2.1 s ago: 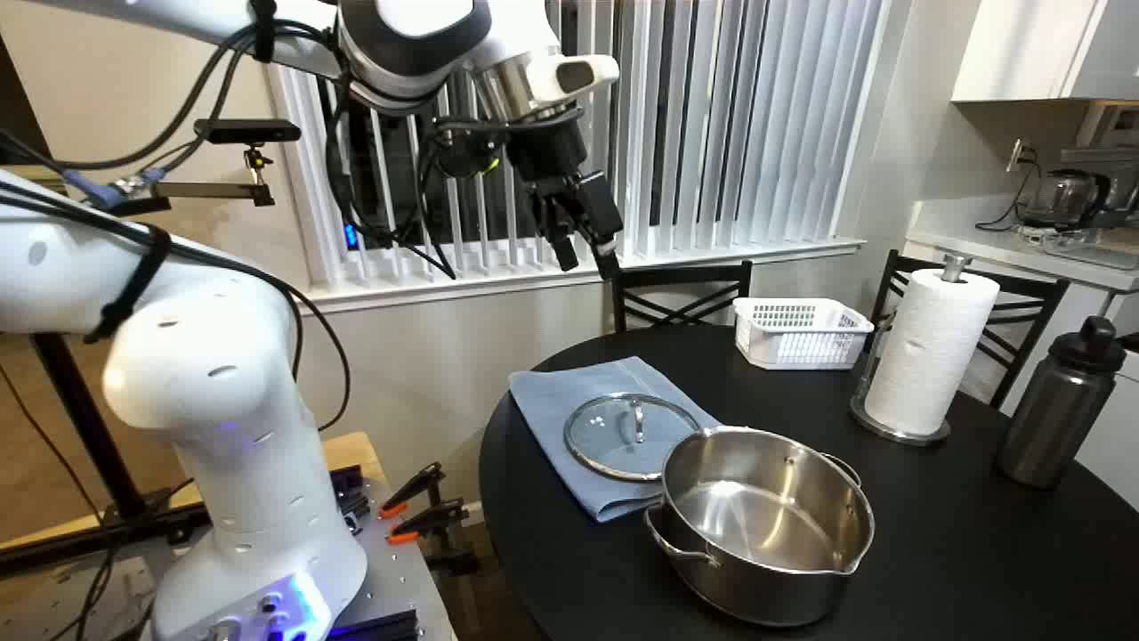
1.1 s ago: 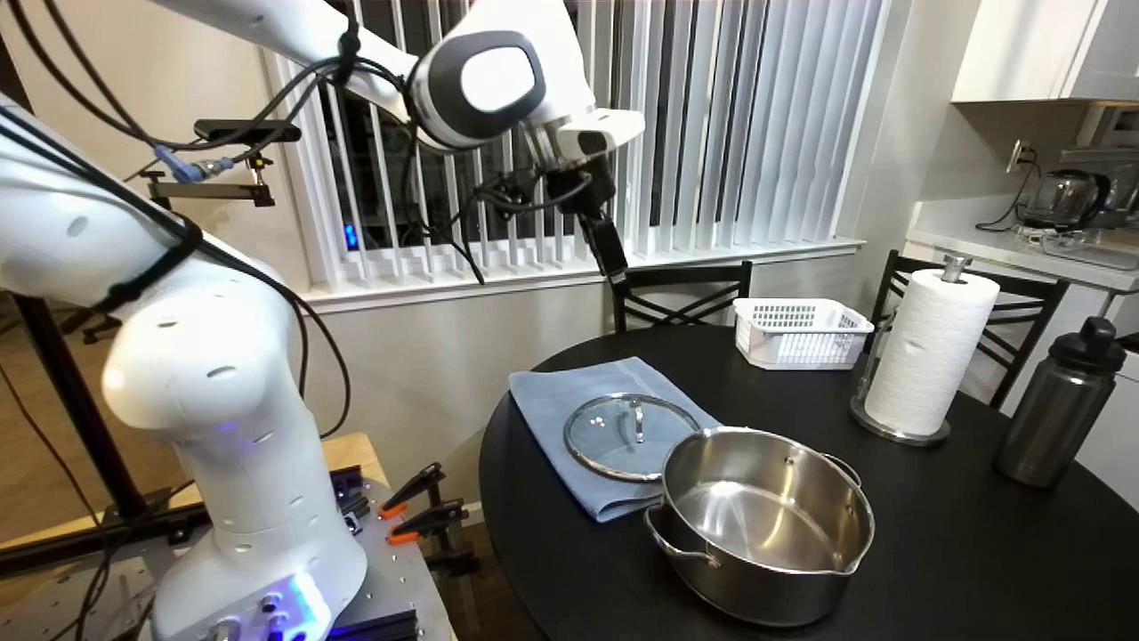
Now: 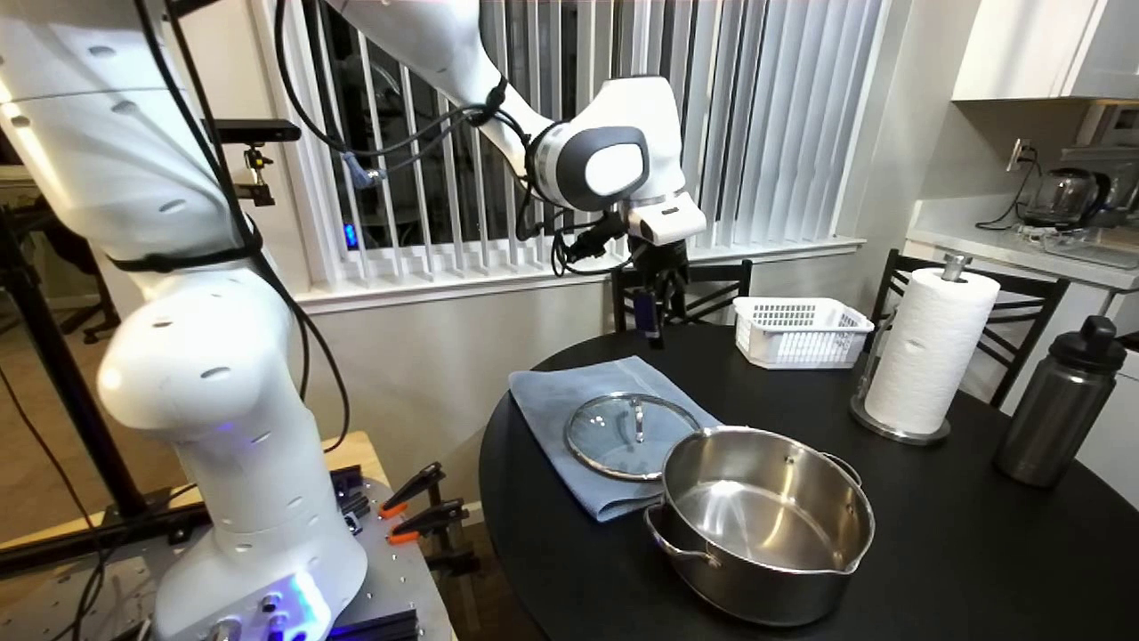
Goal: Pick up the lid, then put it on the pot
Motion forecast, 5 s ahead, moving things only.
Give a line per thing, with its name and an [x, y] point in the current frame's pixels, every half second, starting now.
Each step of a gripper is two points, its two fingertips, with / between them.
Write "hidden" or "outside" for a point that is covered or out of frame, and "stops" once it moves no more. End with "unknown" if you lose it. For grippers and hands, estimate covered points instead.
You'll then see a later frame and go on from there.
glass lid with metal handle: [634, 436] [634, 436] [634, 436] [634, 436] [634, 436] [634, 436] [634, 436] [634, 436] [640, 420] [649, 395] [658, 370]
gripper: [659, 348]/[680, 318] [661, 356]/[695, 329] [651, 395]/[694, 383] [598, 377]/[643, 381] [623, 385]/[670, 386] [626, 402]/[674, 399] [619, 407]/[666, 404] [634, 416]/[660, 415] [632, 414]/[642, 413] [633, 391]/[642, 390] [653, 350]/[663, 348]

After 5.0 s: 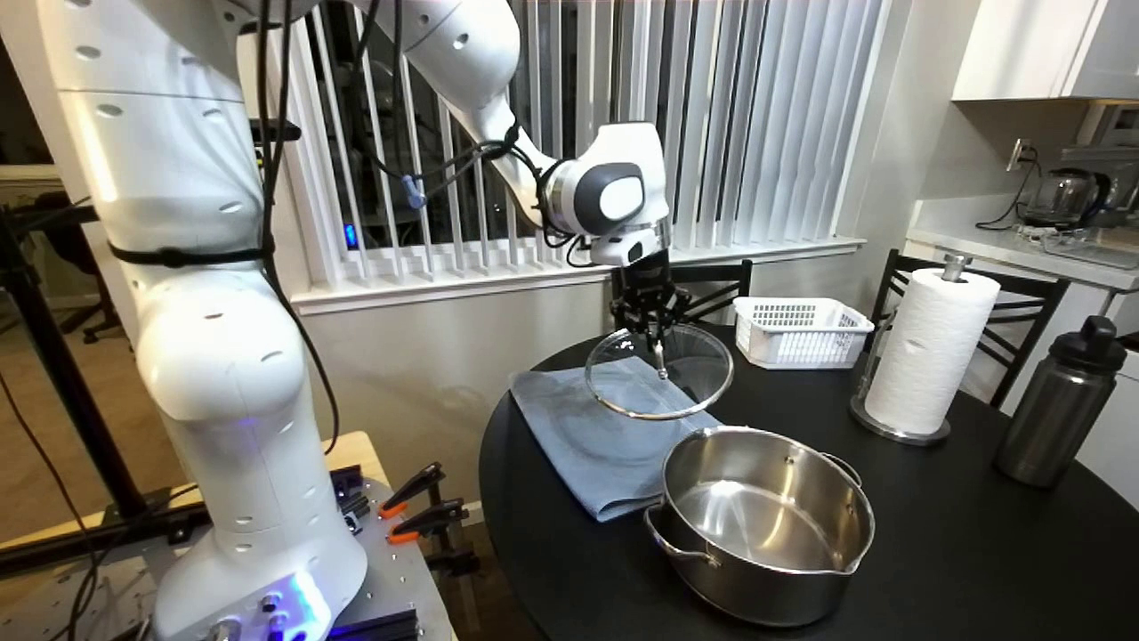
glass lid with metal handle: [658, 370] [709, 407] [760, 444] [767, 455] [756, 472] [765, 497] [780, 514] [757, 475] [753, 478] [765, 494] [767, 486]
gripper: [653, 350]/[663, 348] [747, 364]/[759, 364] [763, 416]/[775, 419] [761, 423]/[773, 427] [752, 437]/[765, 442] [756, 455]/[769, 461] [773, 474]/[787, 479] [750, 439]/[762, 442] [750, 442]/[762, 446] [763, 457]/[776, 462] [766, 451]/[779, 456]

